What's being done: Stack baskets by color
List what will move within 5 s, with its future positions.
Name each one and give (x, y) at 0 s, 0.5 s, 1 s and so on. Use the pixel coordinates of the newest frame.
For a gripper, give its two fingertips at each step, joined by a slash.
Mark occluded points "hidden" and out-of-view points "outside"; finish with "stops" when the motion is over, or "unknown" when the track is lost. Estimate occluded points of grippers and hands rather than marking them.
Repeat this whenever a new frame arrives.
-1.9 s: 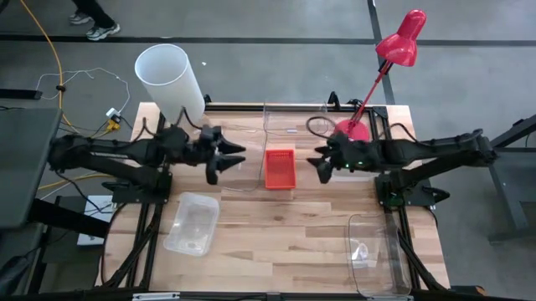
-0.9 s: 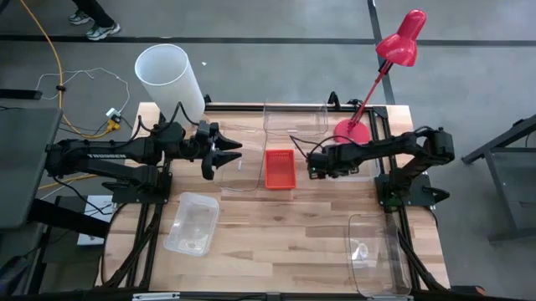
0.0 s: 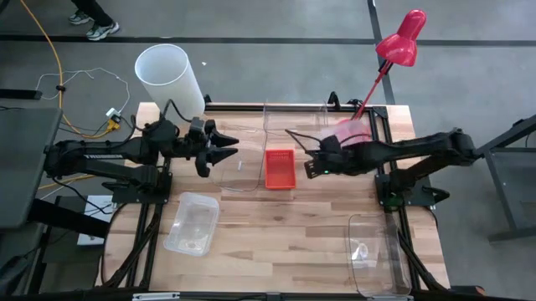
translucent white plastic basket: (346, 143) (281, 154) (231, 198) (221, 205) (210, 213) (199, 220) (210, 213) (213, 206) (214, 204) (219, 199) (215, 205)
translucent white plastic basket: (192, 224) (192, 224) (192, 224) (192, 224) (193, 224) (193, 223) (203, 220) (207, 219) stops
robot's left gripper: (238, 141)/(237, 149) (237, 136)/(236, 144) (237, 136)/(236, 144) (237, 136)/(236, 145) (237, 136)/(236, 145) (237, 136)/(236, 145) (235, 131)/(235, 140) (214, 124)/(211, 134) (157, 111)/(147, 121) (171, 115)/(162, 125) (173, 114)/(165, 124)
robot's right gripper: (317, 159)/(317, 159) (277, 180)/(277, 180) (232, 233)/(232, 233) (205, 249)/(205, 249) (206, 262)/(206, 262) (216, 251)/(216, 251) (228, 242)/(228, 242) (213, 236)/(213, 236) (205, 231)/(205, 231) (209, 228)/(209, 228) (204, 239)/(204, 239)

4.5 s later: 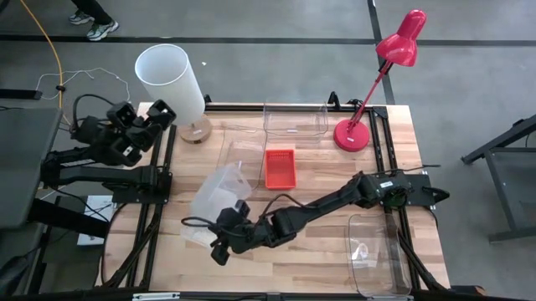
translucent white plastic basket: (219, 199) (215, 205) (216, 207) (217, 208) (219, 212) stops
translucent white plastic basket: (208, 217) (209, 217) (211, 216) (214, 215) (219, 214) stops
robot's left gripper: (171, 115)/(162, 125) (173, 114)/(165, 124) (174, 114)/(165, 124) (174, 114)/(165, 124) (174, 114)/(165, 124) (178, 116)/(170, 125) (183, 120)/(176, 130) (194, 127)/(188, 137) (246, 173)/(244, 183) (226, 213)/(224, 224) (220, 228)/(218, 239)
robot's right gripper: (209, 228)/(209, 228) (204, 239)/(204, 239) (209, 234)/(209, 234) (211, 238)/(215, 231) (221, 230)/(226, 217) (241, 222)/(245, 209) (294, 216)/(295, 211) (322, 206)/(323, 206) (329, 185)/(332, 179) (321, 181)/(324, 174) (318, 174)/(322, 168)

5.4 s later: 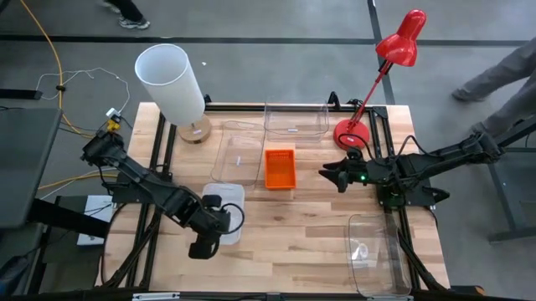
translucent white plastic basket: (221, 213) (222, 206) (220, 200) (219, 201) (223, 207) stops
robot's left gripper: (219, 230)/(217, 240) (217, 234)/(217, 234) (218, 222)/(218, 222) (214, 230)/(214, 230) (219, 237)/(219, 237) (219, 236)/(218, 238) (223, 224)/(221, 236) (229, 193)/(228, 205) (230, 186)/(228, 196) (233, 180)/(231, 191) (233, 180)/(231, 189)
robot's right gripper: (318, 171)/(322, 166) (319, 171)/(322, 166) (319, 172)/(323, 166) (319, 170)/(323, 165) (319, 170)/(323, 165) (319, 170)/(323, 165) (319, 170)/(323, 165) (315, 179)/(316, 175) (340, 242)/(350, 237) (341, 250)/(353, 249) (349, 242)/(354, 241)

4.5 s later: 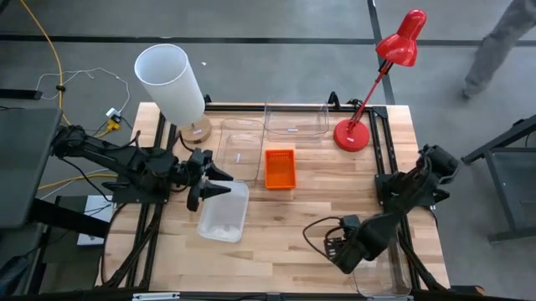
clear plastic bin: (378, 254) (378, 255) (362, 233) (308, 152) (298, 127) (301, 118) (305, 109) (304, 110) (305, 111) (309, 112) (313, 113)
clear plastic bin: (296, 119) (296, 119) (296, 119) (296, 119) (297, 119) (297, 119) (297, 119) (299, 119) (301, 120) (305, 120) (308, 120)
robot's left gripper: (233, 180)/(231, 191) (233, 180)/(231, 189) (233, 178)/(232, 188) (233, 177)/(230, 187) (210, 157)/(204, 167) stops
robot's right gripper: (341, 250)/(353, 249) (349, 242)/(354, 241) (333, 228)/(333, 228) (295, 176)/(295, 176) (277, 128)/(277, 128) (284, 127)/(284, 127) (289, 127)/(289, 127) (288, 131)/(288, 131) (291, 132)/(291, 132) (298, 128)/(298, 128) (302, 130)/(302, 130)

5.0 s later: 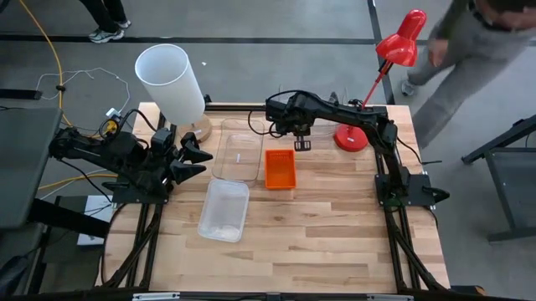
robot's left gripper: (212, 158)/(206, 168) (212, 158)/(206, 168) (212, 158)/(206, 168) (212, 157)/(206, 168) (217, 159)/(211, 170) (223, 158)/(220, 169) (229, 150)/(228, 160) (228, 149)/(228, 157) (234, 152)/(240, 158) (219, 153)/(228, 156) (219, 150)/(228, 151)
robot's right gripper: (302, 130)/(302, 130) (302, 129)/(302, 129) (303, 130)/(303, 122) (300, 137)/(303, 124) (299, 143)/(304, 128) (328, 169)/(334, 159) (325, 163)/(327, 155) (325, 158)/(327, 151) stops

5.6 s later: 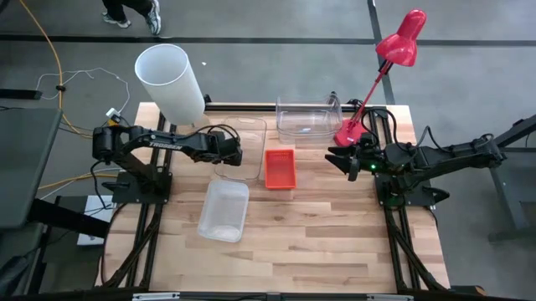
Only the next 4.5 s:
clear plastic bin: (309, 117) (309, 117) (309, 117) (309, 117) (309, 117) (309, 117) (305, 117) (293, 118) (282, 121) (279, 122)
clear plastic bin: (309, 121) (309, 121) (309, 121) (309, 121) (309, 121) (309, 121) (305, 121) (293, 122) (282, 125) (279, 126)
clear plastic bin: (241, 148) (242, 148) (248, 132) (264, 105) (276, 103) (289, 101) (291, 101) (288, 102) (279, 102) (270, 106)
robot's left gripper: (218, 155)/(227, 156) (223, 152)/(224, 152) (229, 129)/(229, 129) (243, 97)/(243, 97) (269, 89)/(269, 89) (271, 88)/(271, 88) (271, 88)/(271, 88) (268, 88)/(268, 88) (259, 83)/(259, 83) (263, 81)/(263, 81)
robot's right gripper: (325, 155)/(327, 149) (325, 155)/(327, 149) (325, 155)/(327, 149) (324, 150)/(328, 145) (326, 136)/(333, 136) (347, 123)/(347, 123) (341, 121)/(341, 121) (323, 123)/(323, 123) (318, 125)/(318, 125) (344, 130)/(344, 130)

